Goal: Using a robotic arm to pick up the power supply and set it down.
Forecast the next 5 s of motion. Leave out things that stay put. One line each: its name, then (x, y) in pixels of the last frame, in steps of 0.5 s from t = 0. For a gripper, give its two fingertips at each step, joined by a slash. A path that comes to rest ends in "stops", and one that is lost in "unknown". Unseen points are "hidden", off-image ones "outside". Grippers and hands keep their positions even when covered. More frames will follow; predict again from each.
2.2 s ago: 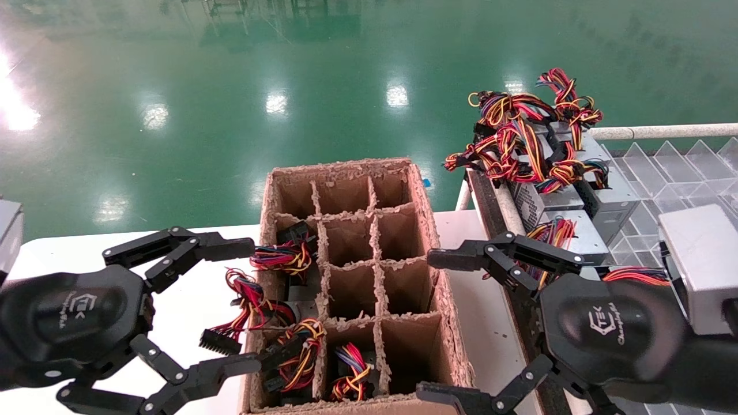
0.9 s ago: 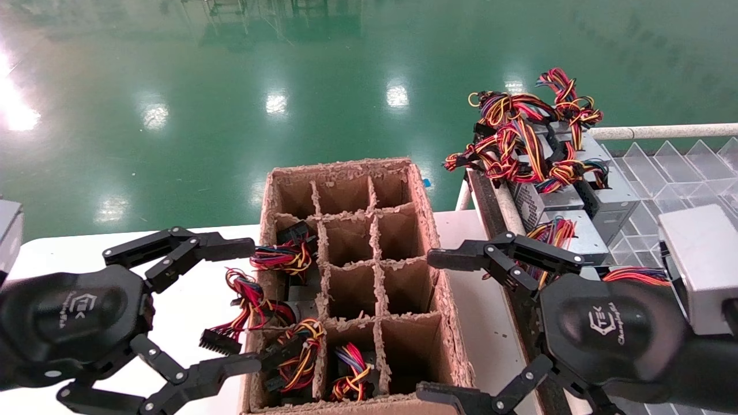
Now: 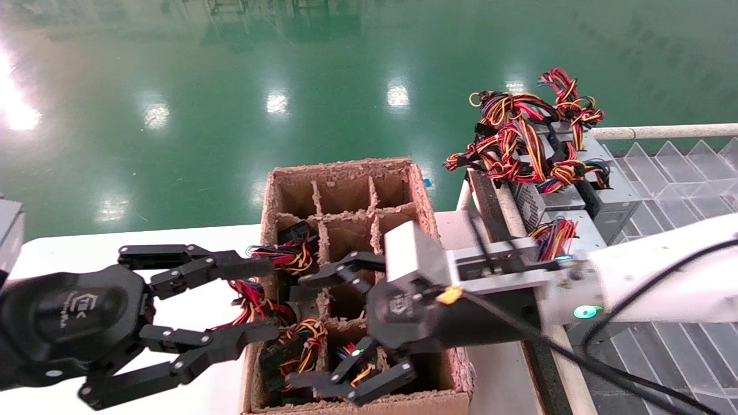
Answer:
grey power supply with coloured cables: (288, 316) (288, 316) (288, 316) (288, 316) (296, 286) (304, 255) (312, 225) (397, 129) (532, 101) (646, 156) (715, 237)
robot's left gripper: (246, 302)/(246, 240) (254, 280)/(253, 258) (254, 271)/(254, 266) stops
robot's right gripper: (285, 366)/(297, 284) (203, 333)/(225, 262) (199, 323)/(223, 263) (216, 322)/(232, 281) (226, 306)/(232, 291) (251, 224)/(255, 218) (301, 79)/(306, 74) outside outside outside outside

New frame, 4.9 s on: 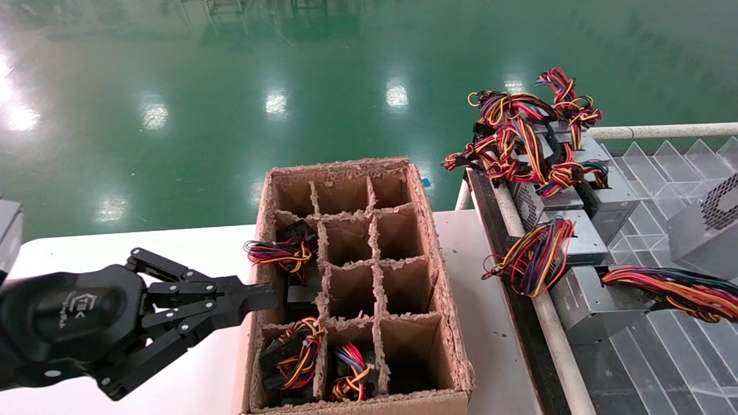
grey power supply with coloured cables: (713, 227) (720, 276) (707, 313) (697, 314) (695, 309) (688, 302) (679, 302) (673, 304) stops
robot's right gripper: outside outside outside outside outside (735, 223)/outside (720, 236)/(723, 227) (733, 226)/outside (695, 221)/(706, 168) (598, 263)/(604, 188) (519, 306)/(520, 220)

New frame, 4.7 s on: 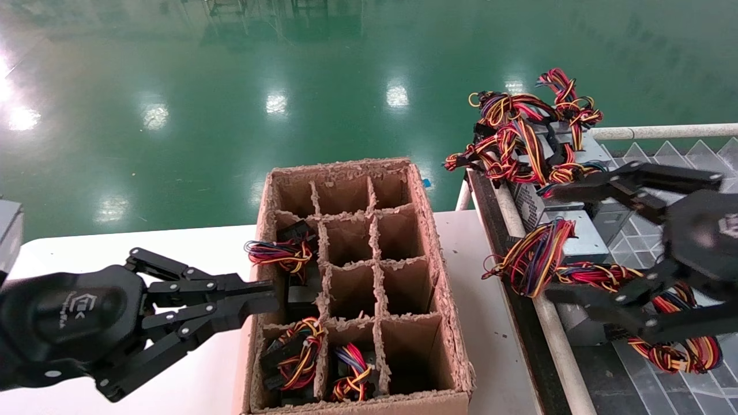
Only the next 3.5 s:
robot's left gripper: (254, 271)/(254, 266) (253, 281)/(253, 257) (245, 304)/(245, 239) (234, 321)/(235, 228) stops
robot's right gripper: (564, 280)/(567, 200) (492, 324)/(493, 233) (443, 367)/(447, 260) (433, 378)/(438, 266) stops

